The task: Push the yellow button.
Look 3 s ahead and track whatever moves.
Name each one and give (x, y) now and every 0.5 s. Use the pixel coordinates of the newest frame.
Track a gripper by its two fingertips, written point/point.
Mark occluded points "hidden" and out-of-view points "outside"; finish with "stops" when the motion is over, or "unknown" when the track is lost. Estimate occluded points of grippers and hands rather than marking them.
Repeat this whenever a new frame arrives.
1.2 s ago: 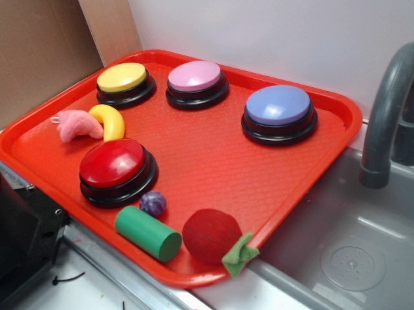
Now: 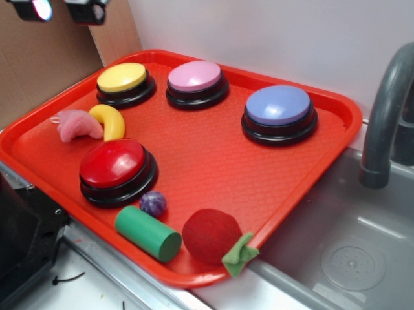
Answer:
robot's right gripper: (53, 24)/(97, 27) (83, 66)/(125, 64) (91, 79)/(134, 76) (94, 90)/(137, 89) (85, 69)/(128, 66) (77, 54)/(120, 50) (70, 45)/(115, 41)

